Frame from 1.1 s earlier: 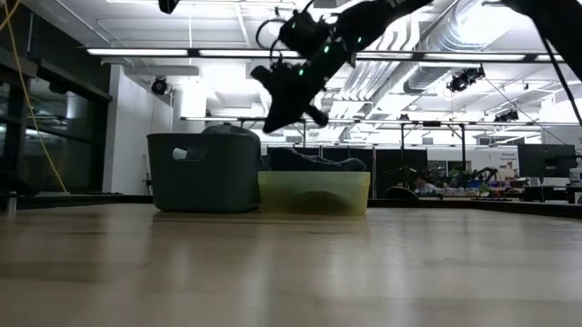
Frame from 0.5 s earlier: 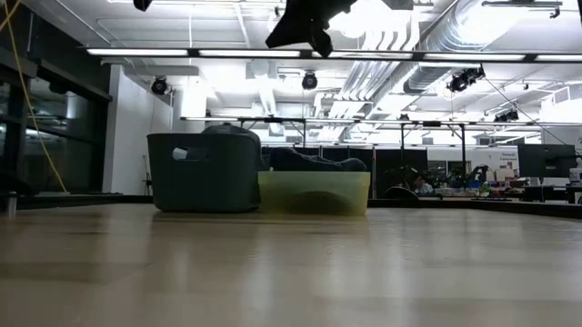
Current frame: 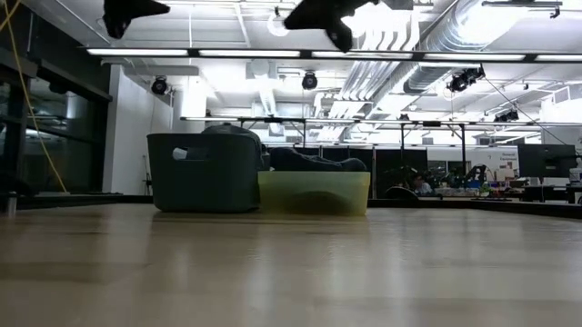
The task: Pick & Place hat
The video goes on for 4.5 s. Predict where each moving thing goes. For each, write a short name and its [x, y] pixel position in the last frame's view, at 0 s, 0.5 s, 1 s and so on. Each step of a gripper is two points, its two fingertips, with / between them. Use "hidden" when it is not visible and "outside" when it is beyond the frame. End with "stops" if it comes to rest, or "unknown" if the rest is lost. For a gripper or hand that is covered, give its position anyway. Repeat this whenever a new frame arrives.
robot's left gripper: [174, 10]/outside [159, 35]/[152, 4] [162, 56]/[153, 25] [166, 70]/[157, 39] [167, 84]/[163, 55] [167, 87]/[163, 59] [165, 103]/[162, 80] [162, 105]/[152, 89] [161, 109]/[151, 95] [161, 109]/[151, 95]
robot's right gripper: [282, 24]/[282, 24] outside outside outside [442, 6]/[442, 6] [462, 23]/[462, 23] [455, 66]/[455, 66] [456, 87]/[456, 87] stops

